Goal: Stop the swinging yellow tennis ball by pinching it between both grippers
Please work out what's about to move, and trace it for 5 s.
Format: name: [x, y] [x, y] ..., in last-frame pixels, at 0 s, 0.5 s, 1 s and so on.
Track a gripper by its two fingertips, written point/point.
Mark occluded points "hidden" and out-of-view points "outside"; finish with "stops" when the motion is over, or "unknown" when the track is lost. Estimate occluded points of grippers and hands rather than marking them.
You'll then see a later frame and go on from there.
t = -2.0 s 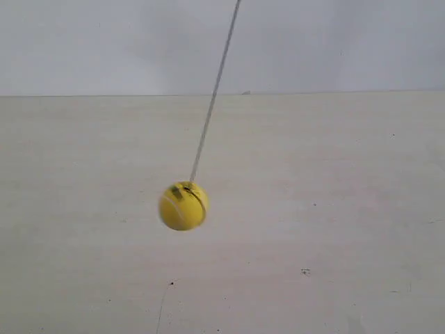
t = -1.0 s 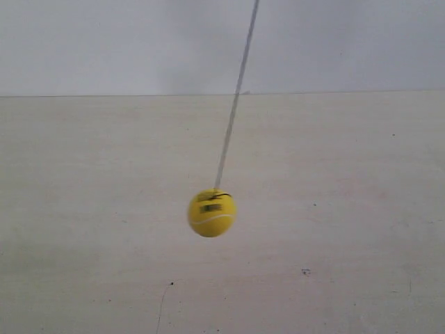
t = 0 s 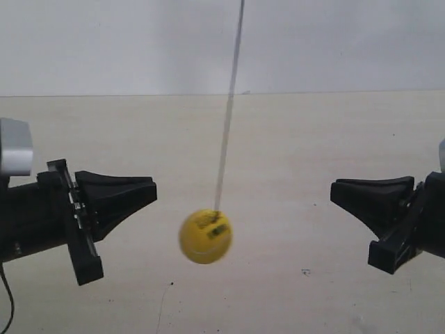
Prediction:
yellow tennis ball: [206, 237] [261, 249] [209, 200] [249, 252] [225, 244] [223, 251] [224, 246] [225, 240] [226, 246] [227, 251] [228, 255]
robot's left gripper: [156, 187]/[157, 190] [176, 213]/[177, 216] [178, 223]/[179, 226] [183, 231]/[184, 235] [185, 240]/[186, 243] [197, 245]/[198, 249] [195, 244]/[196, 248] [195, 244]/[196, 248] [196, 247]/[197, 250] [199, 253]/[200, 257] [200, 252]/[201, 256]
robot's right gripper: [330, 191]/[330, 191] [288, 233]/[288, 233] [288, 235]/[288, 235] [280, 238]/[280, 238] [273, 246]/[273, 246] [265, 251]/[265, 251] [266, 249]/[266, 249] [265, 245]/[265, 245] [265, 245]/[265, 245] [261, 253]/[261, 253] [253, 253]/[253, 253]

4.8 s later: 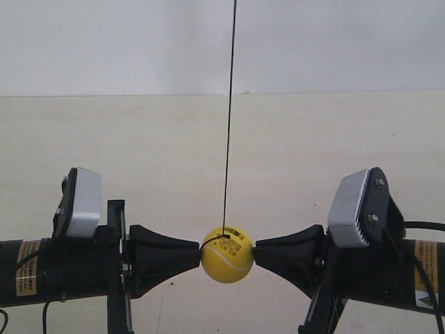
yellow tennis ball: [227, 255] [229, 256] [231, 258] [234, 262] [238, 267] [239, 270] [240, 264] [235, 271] [236, 270] [238, 265] [242, 264]
robot's left gripper: [200, 251]/[201, 255] [200, 253]/[201, 257] [201, 258]/[202, 262] [201, 260]/[202, 264] [201, 260]/[202, 264] [201, 260]/[202, 264] [202, 265]/[203, 269] [202, 271]/[203, 275] [204, 279]/[204, 283] [204, 289]/[205, 293] [222, 309]/[222, 314]
robot's right gripper: [254, 253]/[254, 253] [252, 253]/[252, 253] [254, 255]/[254, 255] [254, 257]/[254, 257] [254, 257]/[254, 257] [254, 258]/[254, 258] [259, 270]/[259, 270] [261, 271]/[261, 271] [260, 270]/[260, 270] stops

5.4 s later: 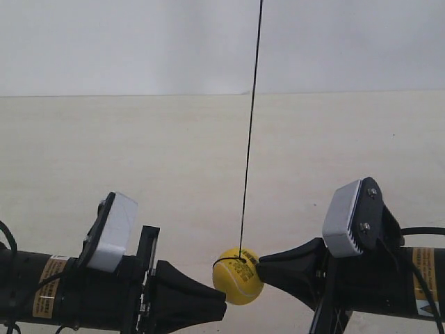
yellow tennis ball: [238, 276] [239, 272] [240, 268] [237, 269] [232, 274] [231, 277] [232, 280] [232, 283] [234, 284] [252, 287] [263, 288]
robot's left gripper: [226, 305]/[226, 310] [219, 287]/[220, 292] [214, 288]/[214, 292] [215, 287]/[216, 291] [216, 291]/[217, 295] [217, 290]/[218, 294] [217, 290]/[218, 294] [217, 290]/[218, 294] [217, 290]/[218, 294] [216, 279]/[217, 284] [189, 241]/[190, 245]
robot's right gripper: [258, 270]/[258, 270] [259, 271]/[259, 271] [261, 273]/[261, 273] [257, 275]/[257, 275] [258, 272]/[258, 272] [255, 271]/[255, 271] [255, 271]/[255, 271] [255, 271]/[255, 271] [254, 271]/[254, 271] [266, 249]/[266, 249] [312, 200]/[312, 200]

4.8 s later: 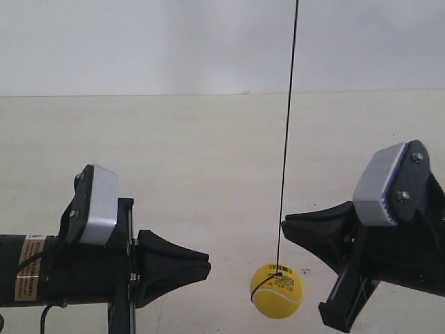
yellow tennis ball: [276, 291] [243, 284] [265, 291] [261, 290] [244, 291] [242, 291] [244, 290] [248, 294] [262, 287] [248, 289] [282, 292]
robot's left gripper: [209, 265]/[210, 269] [133, 187]/[136, 190] [10, 139]/[13, 141] outside outside outside outside outside outside outside outside
robot's right gripper: [283, 227]/[283, 227] [375, 164]/[375, 164] outside outside stops

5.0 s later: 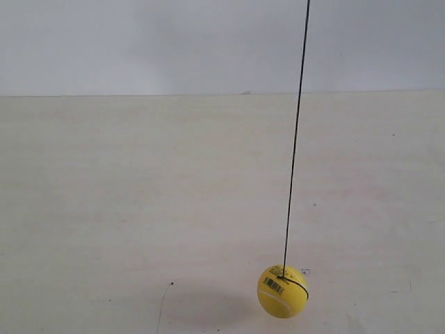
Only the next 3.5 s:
yellow tennis ball: [282, 292] [252, 286] [264, 295] [264, 296] [258, 295] [254, 292] [252, 286] [251, 282]

